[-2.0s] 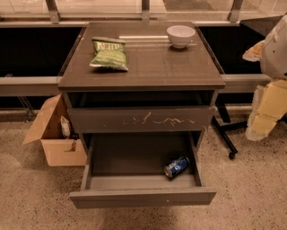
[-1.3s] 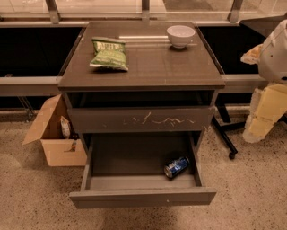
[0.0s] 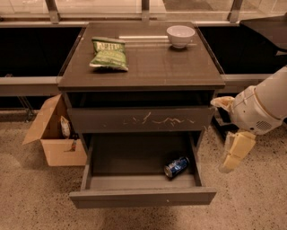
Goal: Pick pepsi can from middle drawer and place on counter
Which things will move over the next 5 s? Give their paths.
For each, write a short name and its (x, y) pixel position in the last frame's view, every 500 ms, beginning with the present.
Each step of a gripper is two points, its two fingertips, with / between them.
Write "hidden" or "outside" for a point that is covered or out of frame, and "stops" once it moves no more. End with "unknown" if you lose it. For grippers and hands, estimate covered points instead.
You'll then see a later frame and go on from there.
robot gripper: (211, 102)/(223, 171) (209, 106)/(221, 172) (205, 114)/(220, 177) (201, 124)/(219, 182) (198, 133)/(218, 188) (195, 135)/(214, 187) (193, 137)/(209, 186) (187, 140)/(203, 186) (185, 141)/(198, 185) (183, 142)/(195, 184) (181, 142)/(193, 184)

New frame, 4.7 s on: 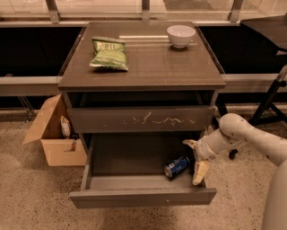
blue pepsi can: (177, 167) (177, 167) (177, 167) (177, 167) (177, 167) (176, 166) (175, 166) (179, 163) (191, 159) (189, 156) (183, 146)
robot gripper: (183, 142)/(195, 184) (181, 143)/(193, 184) (178, 143)/(189, 183) (176, 143)/(186, 182) (174, 144)/(184, 182) (171, 154)/(177, 177) (171, 157)/(175, 173) (175, 155)/(179, 171) (187, 150)/(191, 168) (185, 147)/(189, 165) (179, 137)/(183, 155)

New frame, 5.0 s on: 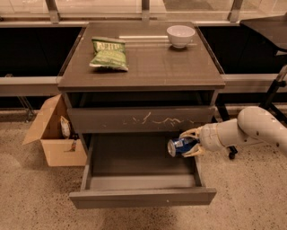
blue pepsi can: (183, 146) (181, 138) (178, 131) (178, 124) (176, 109) (176, 98) (175, 87) (173, 77) (171, 62) (169, 52) (166, 51)
robot gripper: (179, 137)/(183, 155) (177, 129)/(180, 148) (174, 121)/(178, 141) (173, 113)/(177, 135) (171, 98)/(175, 122) (170, 86)/(175, 111) (170, 75)/(174, 99) (169, 65)/(173, 90) (169, 50)/(172, 75) (168, 40)/(170, 64) (165, 40)/(166, 63)

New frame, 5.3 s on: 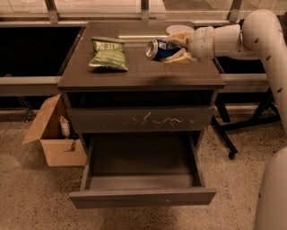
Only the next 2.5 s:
robot gripper: (163, 40)/(164, 62) (161, 40)/(160, 62) (161, 41)/(160, 62) (160, 37)/(158, 61) (165, 29)/(162, 68) (170, 22)/(165, 74)

